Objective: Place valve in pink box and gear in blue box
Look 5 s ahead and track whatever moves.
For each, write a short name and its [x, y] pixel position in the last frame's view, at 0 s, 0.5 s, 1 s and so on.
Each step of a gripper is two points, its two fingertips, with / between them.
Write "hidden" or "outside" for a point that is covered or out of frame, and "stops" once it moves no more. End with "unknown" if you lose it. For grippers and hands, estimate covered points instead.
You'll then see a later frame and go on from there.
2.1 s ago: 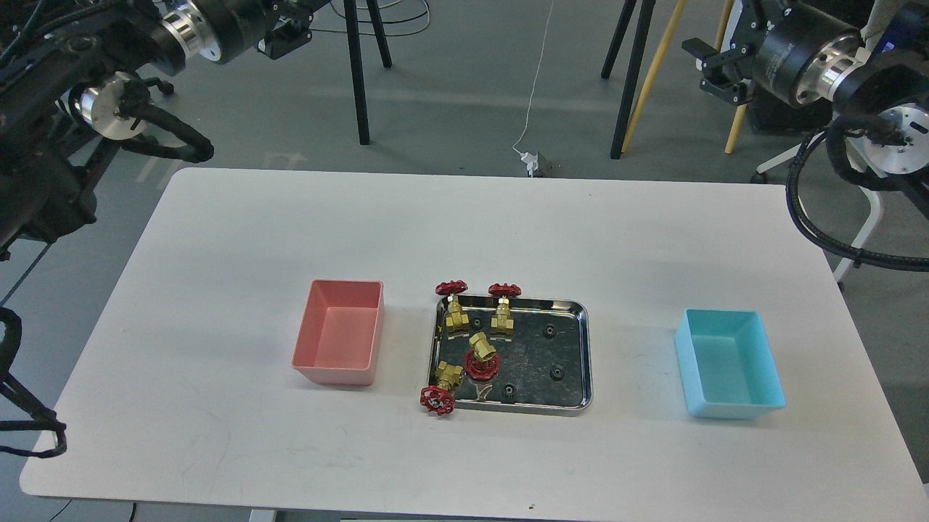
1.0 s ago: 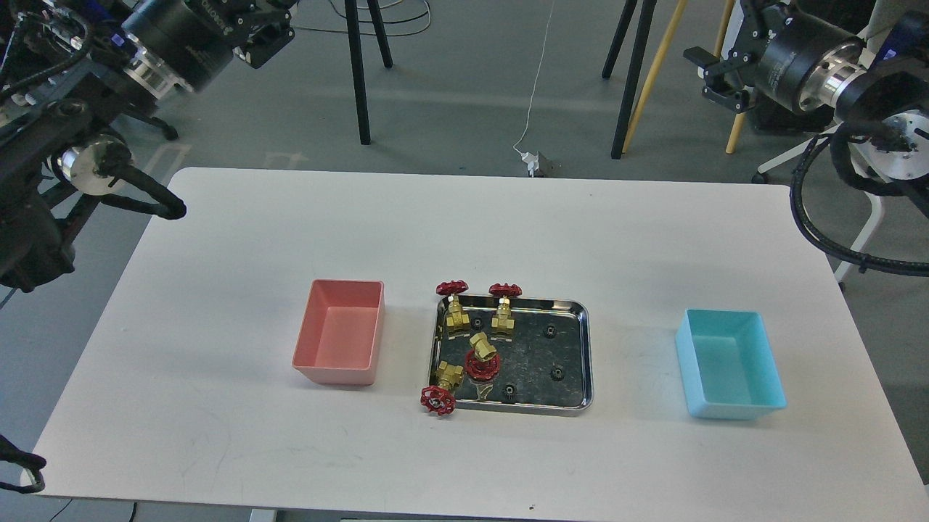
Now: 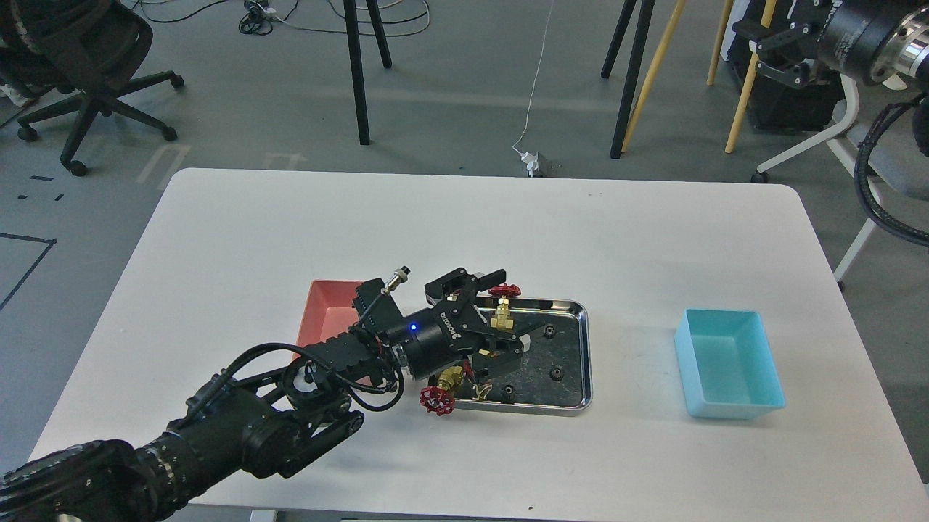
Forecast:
brass valve with red handwheel: [482, 357] [482, 357] [482, 357] [485, 354] [491, 330] [370, 286] [340, 314] [343, 338] [341, 345] stops
robot's left gripper: [537, 322]/[500, 278] [499, 347]/[463, 308] [500, 363]/[467, 324] [496, 345]/[484, 332] [521, 305]/[515, 300] [371, 267]/[365, 263] [345, 298]/[331, 290] [348, 306]/[317, 289] [270, 127]/[233, 138] outside outside
robot's right gripper: outside/[738, 16] outside/[745, 18] outside/[743, 23] outside/[741, 27] outside/[743, 34] outside/[742, 31] outside/[737, 30] outside/[735, 24] outside/[693, 54] [549, 212]/[596, 210] [546, 365]/[578, 324]

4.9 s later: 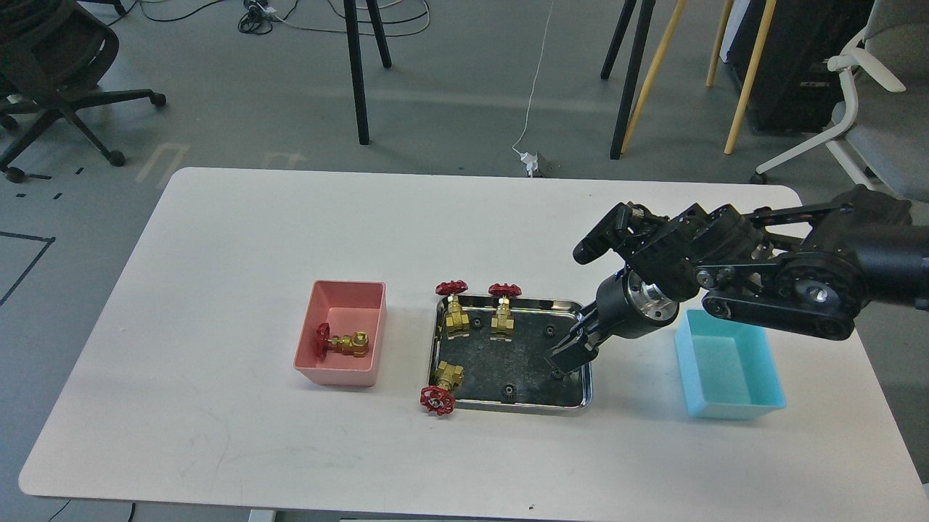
small black gear: [556, 373] hidden hidden hidden hidden hidden [549, 396] [566, 320] [709, 344] [741, 370] [742, 389]
robot's right gripper: [549, 355]/[583, 316] [533, 388]/[563, 345] [532, 394]/[556, 357] [538, 391]/[556, 360] [545, 391]/[557, 368] [548, 383]/[557, 367] [549, 376]/[554, 367] [548, 313]/[552, 307] [724, 325]/[730, 322] [721, 359]/[760, 340] [624, 140]/[660, 155]

